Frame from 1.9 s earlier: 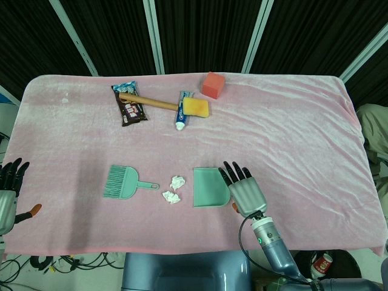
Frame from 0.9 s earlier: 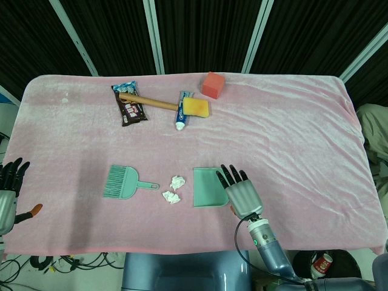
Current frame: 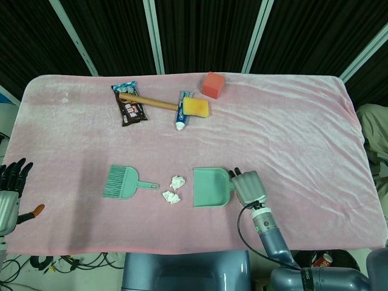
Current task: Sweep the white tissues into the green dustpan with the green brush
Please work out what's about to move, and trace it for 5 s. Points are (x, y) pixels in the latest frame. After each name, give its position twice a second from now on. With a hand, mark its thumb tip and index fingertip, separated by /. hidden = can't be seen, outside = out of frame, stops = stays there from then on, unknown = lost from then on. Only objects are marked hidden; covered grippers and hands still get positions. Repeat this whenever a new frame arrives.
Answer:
green brush: (127, 182) (127, 182) (127, 182) (127, 182) (127, 182) (127, 182) (127, 182) (127, 182) (127, 182) (136, 180) (157, 187)
green dustpan: (217, 187) (217, 187) (217, 187) (216, 187) (216, 185) (217, 183) (218, 182) (221, 181) (222, 181) (222, 181) (221, 187)
left robot hand: (44, 205)/(32, 163) (43, 204)/(31, 162) (44, 203)/(33, 161) (49, 200)/(40, 158) (80, 189)/(80, 157) (116, 186)/(120, 165) (133, 191)/(138, 175) (144, 191)/(147, 179) (146, 189)/(147, 181) (153, 187)/(153, 178) (173, 188)/(172, 179)
right robot hand: (237, 193)/(230, 172) (239, 192)/(233, 173) (240, 192)/(235, 176) (240, 192)/(234, 175) (240, 190)/(234, 173) (241, 188)/(235, 171) (242, 187)/(236, 170) (245, 186)/(239, 170) (246, 187)/(241, 170) (245, 186)/(239, 170) (241, 192)/(236, 176)

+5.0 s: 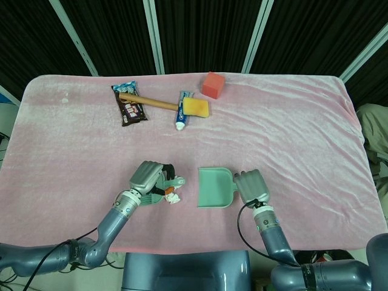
green brush: (157, 187) (170, 191) (176, 189) (194, 186) (191, 184) (189, 190) (205, 194) (218, 190) (211, 181) (205, 184) (215, 190)
green dustpan: (221, 187) (220, 189) (219, 190) (220, 190) (219, 192) (219, 192) (219, 193) (218, 194) (218, 195) (218, 196) (216, 198)
crumpled white tissue: (172, 197) hidden hidden (189, 199) (189, 200) hidden hidden hidden (203, 200) (204, 201) (209, 203)
left robot hand: (173, 188)/(172, 179) (187, 193)/(187, 184) (193, 191)/(193, 182) (210, 188)/(210, 179) (207, 185)/(206, 176) (205, 191)/(204, 182) (221, 195)/(219, 186) (234, 191)/(233, 182) (225, 181)/(223, 172) (220, 184)/(218, 174) (231, 191)/(230, 182)
right robot hand: (241, 192)/(236, 176) (241, 194)/(236, 178) (240, 194)/(235, 178) (241, 195)/(236, 179) (240, 196)/(235, 180) (239, 197)/(235, 181) (240, 198)/(235, 182) (240, 199)/(235, 182) (239, 200)/(234, 184) (239, 201)/(234, 185) (237, 203)/(232, 187)

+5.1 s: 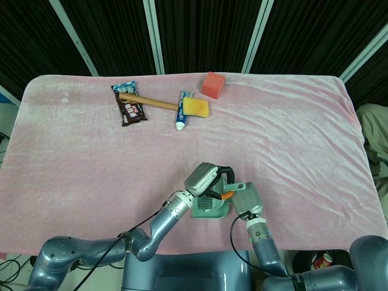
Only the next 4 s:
green brush: (218, 192) (219, 190) (202, 173) (183, 166) (163, 166) (135, 174) (114, 182) stops
left robot hand: (233, 192)/(233, 183) (235, 192)/(233, 182) (216, 176)/(216, 166) (197, 168)/(196, 159) (178, 170)/(178, 161) (151, 181)/(152, 172) (131, 187)/(131, 178) (117, 189)/(119, 173) (97, 190)/(101, 160)
right robot hand: (236, 203)/(232, 187) (236, 203)/(232, 187) (239, 198)/(235, 182) (242, 198)/(236, 179) (246, 199)/(238, 173) (251, 198)/(243, 169) (251, 199)/(242, 169) (258, 199)/(249, 167) (279, 195)/(272, 158)

